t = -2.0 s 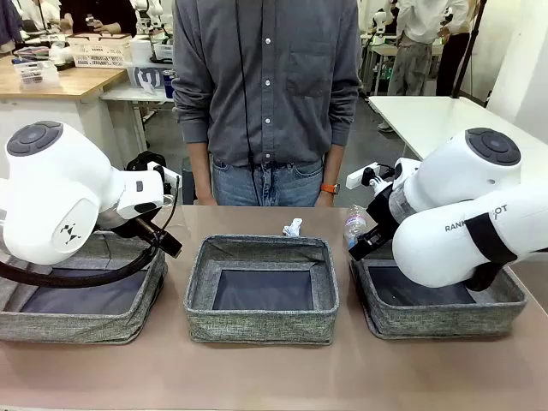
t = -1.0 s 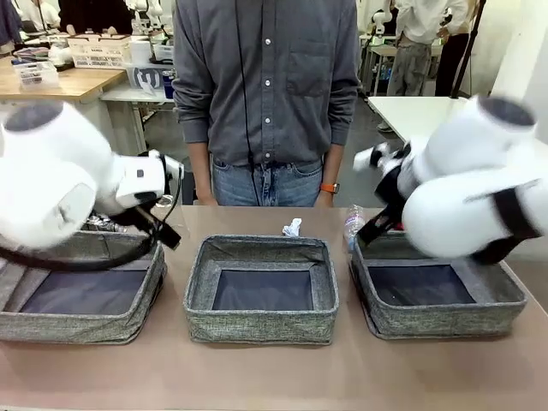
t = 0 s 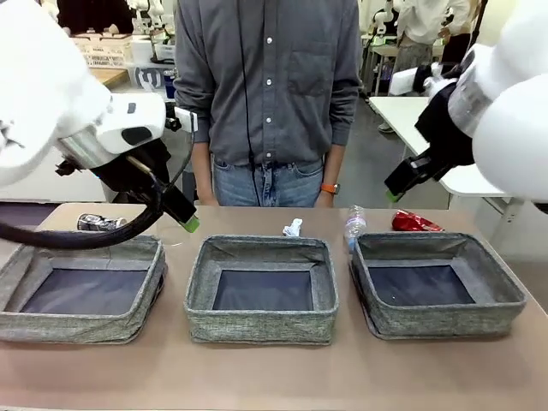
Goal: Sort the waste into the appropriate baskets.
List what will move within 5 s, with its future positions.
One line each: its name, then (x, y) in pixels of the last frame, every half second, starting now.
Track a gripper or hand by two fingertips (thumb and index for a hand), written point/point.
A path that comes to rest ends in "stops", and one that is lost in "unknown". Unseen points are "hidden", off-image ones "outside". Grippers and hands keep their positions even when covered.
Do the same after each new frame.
hand on the right: (313, 218)/(318, 231) (312, 217)/(317, 231) (312, 216)/(318, 229) (306, 208)/(314, 224) (291, 191)/(304, 213) (278, 178)/(295, 204) stops
robot's left gripper: (192, 226)/(162, 208) (151, 179)/(163, 188) (77, 123)/(141, 159) stops
robot's right gripper: (430, 179)/(390, 195) (396, 183)/(370, 158) (377, 176)/(373, 125) (381, 177)/(375, 127) (382, 178)/(376, 128) (382, 177)/(376, 127) (382, 177)/(376, 126) (345, 192)/(311, 172) (340, 200)/(302, 193) (340, 200)/(302, 193) (343, 201)/(304, 197)

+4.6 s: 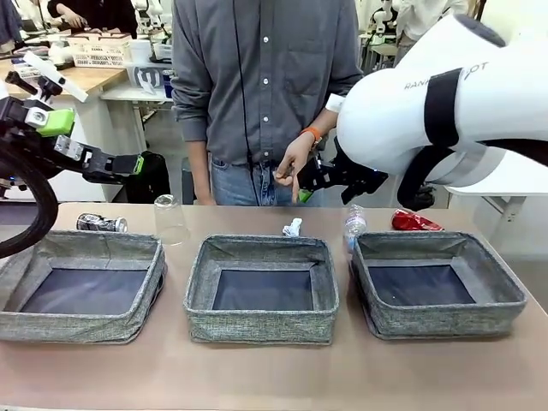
robot's right gripper: (340, 200)/(302, 193) (344, 200)/(305, 197) (340, 205)/(303, 206) (330, 221)/(297, 225) (327, 220)/(294, 223) (316, 209)/(284, 211) (318, 213)/(287, 214) (314, 218)/(283, 220) (313, 223)/(282, 226) (311, 224)/(280, 226) (307, 225)/(275, 227)

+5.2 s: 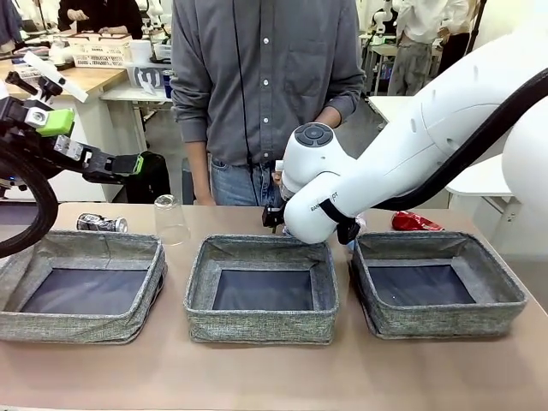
crumpled white tissue: (293, 228) (293, 228) (293, 228) (296, 224) (313, 207) (325, 200) (316, 179) (307, 145) (281, 96) (270, 67) (265, 53)
hand on the left: (215, 216)/(210, 229) (215, 216)/(210, 229) (215, 216)/(210, 229) (215, 216)/(209, 230) (213, 217)/(207, 230) (207, 217)/(201, 231) (198, 217)/(192, 230) (193, 217)/(188, 230) (209, 217)/(204, 231) (220, 216)/(215, 229) (226, 213)/(221, 227)
hand on the right: (275, 177)/(291, 203) (275, 177)/(291, 203) (275, 177)/(291, 203) (274, 177)/(287, 201) (278, 180)/(279, 197) (296, 202)/(298, 210) (304, 213)/(308, 226) (301, 213)/(307, 227) (308, 217)/(313, 231) (313, 217)/(317, 231) (315, 216)/(320, 230)
robot's right gripper: (302, 228)/(280, 229) (300, 232)/(287, 233) (295, 231)/(291, 231) (295, 231)/(292, 231) (315, 205)/(311, 205) (326, 196)/(321, 197) (328, 198)/(323, 199) (307, 145)/(301, 146) (284, 95)/(278, 95) (267, 54)/(260, 54) (267, 55)/(260, 55)

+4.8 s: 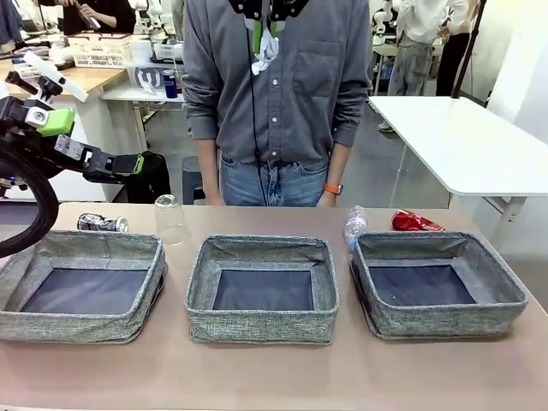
crumpled white tissue: (265, 52) (264, 55) (264, 55) (264, 55) (264, 55) (265, 57) (138, 95) (70, 128) (81, 155) (86, 221) (86, 220)
hand on the left: (225, 214)/(220, 228) (227, 212)/(222, 226) (228, 212)/(223, 225) (180, 202)/(167, 220) (132, 192)/(111, 215) (122, 191)/(99, 214) (120, 192)/(98, 215) (120, 192)/(98, 216) stops
robot's left gripper: (73, 125)/(138, 161) (73, 125)/(138, 161) (73, 125)/(138, 161) (73, 125)/(138, 161) (73, 125)/(138, 161) (77, 128)/(138, 164) (1, 176)/(14, 204) outside outside outside outside
robot's right gripper: (268, 54)/(261, 53) (267, 56)/(260, 55) (267, 56)/(260, 55) (267, 56)/(260, 55) (267, 56)/(260, 55) (267, 57)/(260, 57) (153, 89)/(145, 89) (80, 127)/(72, 126) (88, 154)/(81, 153) (92, 215)/(87, 216) (103, 213)/(76, 217)

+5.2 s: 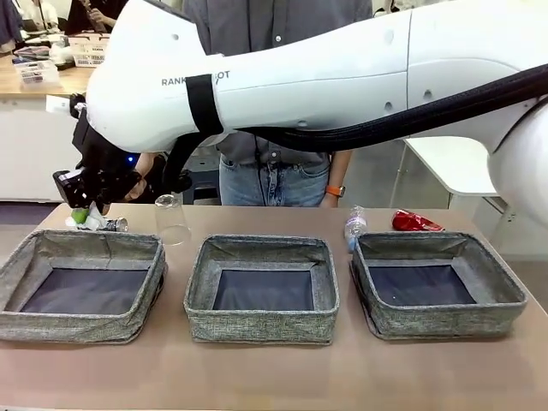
crumpled white tissue: (86, 219) (91, 298) (84, 297) stops
hand on the left: (124, 193)/(103, 214) (125, 192)/(103, 212) (128, 189)/(105, 208) (153, 198)/(136, 215) (177, 208)/(166, 223) (197, 215)/(191, 229) (200, 216)/(195, 230) (214, 217)/(208, 230) (219, 216)/(214, 230) (201, 166)/(193, 180) (164, 158)/(149, 175)
hand on the right: (318, 218)/(322, 231) (317, 218)/(321, 231) (316, 218)/(320, 231) (308, 217)/(312, 230) (299, 216)/(304, 229) (294, 215)/(298, 229) (298, 216)/(302, 230) (308, 217)/(313, 231) stops
robot's left gripper: outside outside outside outside outside (3, 180)/(14, 213) (85, 156)/(107, 193) (72, 148)/(97, 185) (78, 147)/(103, 185) stops
robot's right gripper: (113, 208)/(68, 215) (111, 206)/(73, 211) (122, 195)/(74, 200) (204, 186)/(159, 185) (247, 181)/(200, 174) (271, 185)/(229, 171) (346, 187)/(330, 142) (370, 214)/(362, 166) (378, 206)/(372, 158) stops

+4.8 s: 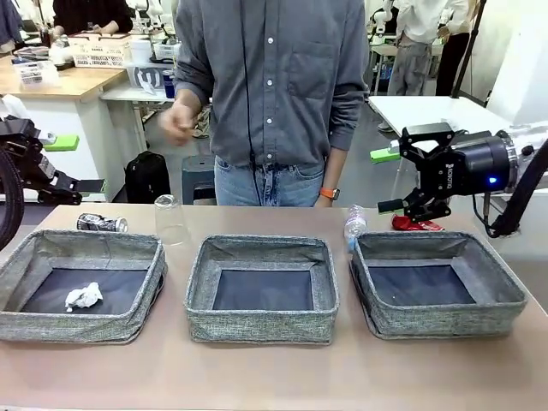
hand on the left: (188, 128)/(177, 142) (140, 187)/(119, 207) (139, 187)/(117, 206) (138, 187)/(116, 206) (138, 187)/(116, 206) (138, 187)/(116, 207) (137, 188)/(115, 207) (136, 187)/(114, 206) (138, 187)/(116, 207) stops
robot's left gripper: (77, 147)/(103, 185) (77, 147)/(103, 185) (77, 147)/(102, 185) (90, 178)/(91, 202) (91, 207)/(67, 212) (82, 224)/(65, 226) (47, 226)/(59, 206) (57, 218)/(65, 194) (46, 216)/(60, 192) (37, 203)/(57, 182) (50, 213)/(71, 192)

